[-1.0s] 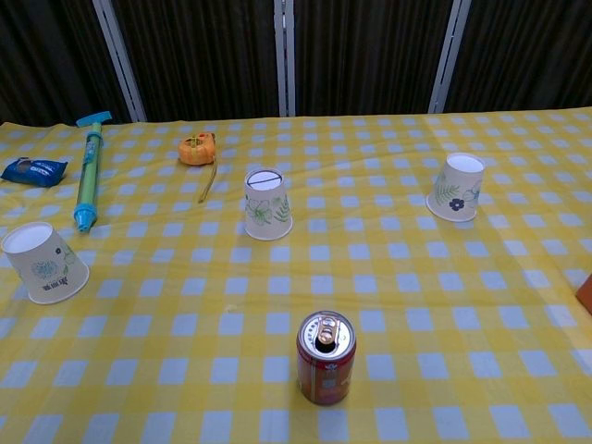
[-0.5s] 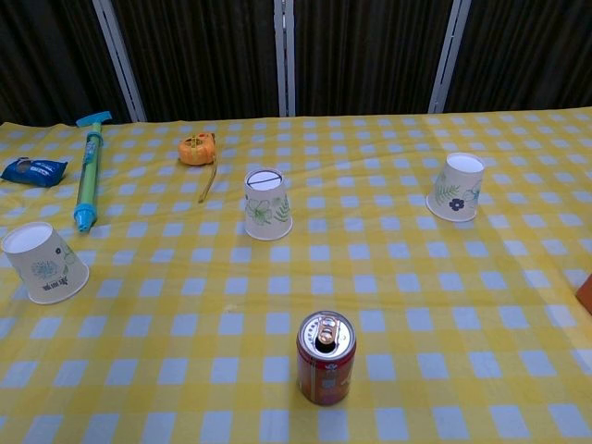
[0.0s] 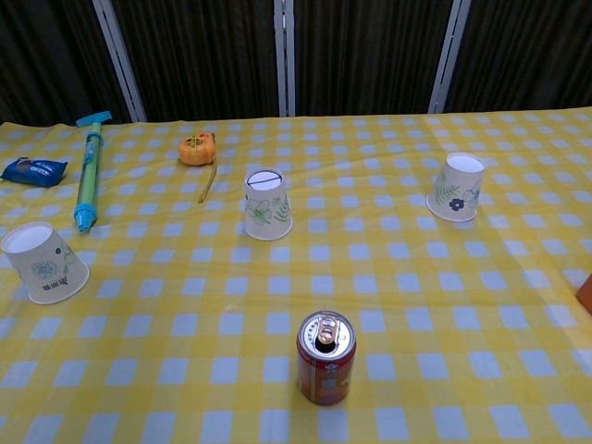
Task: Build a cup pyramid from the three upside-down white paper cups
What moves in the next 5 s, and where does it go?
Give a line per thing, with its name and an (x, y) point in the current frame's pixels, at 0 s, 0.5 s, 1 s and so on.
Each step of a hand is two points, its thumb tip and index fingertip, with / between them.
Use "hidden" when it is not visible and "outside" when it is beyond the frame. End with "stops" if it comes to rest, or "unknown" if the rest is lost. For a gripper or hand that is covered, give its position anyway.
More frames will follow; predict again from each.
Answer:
white paper cup with blue flower and lettering: (45, 264) (45, 264) (50, 258) (79, 218) (154, 180) (216, 191) (223, 201) stops
left robot hand: outside (0, 264)/(24, 200) (17, 257)/(50, 213) (51, 217)/(85, 182) (133, 178)/(159, 145) (200, 190)/(222, 158) (195, 206)/(228, 131) (71, 205)/(105, 104) outside outside outside
right robot hand: outside outside outside outside outside outside outside outside (590, 139)/(572, 74) (498, 181)/(473, 123) (480, 184)/(460, 134)

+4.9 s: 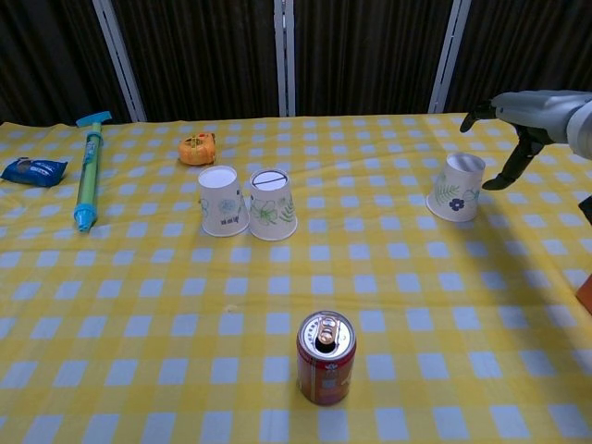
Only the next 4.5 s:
white paper cup with dark flower: (456, 188) (456, 188) (454, 182) (446, 170) (393, 128) (305, 120) (264, 138) (246, 148) stops
right robot hand: (484, 186)/(462, 130) (466, 179)/(450, 148) (462, 172)/(445, 149) (455, 161)/(437, 138) (404, 119)/(383, 90) (314, 110)/(292, 78) (268, 129)/(249, 98) (248, 140)/(232, 110) (250, 161)/(229, 112) (272, 131)/(249, 68)

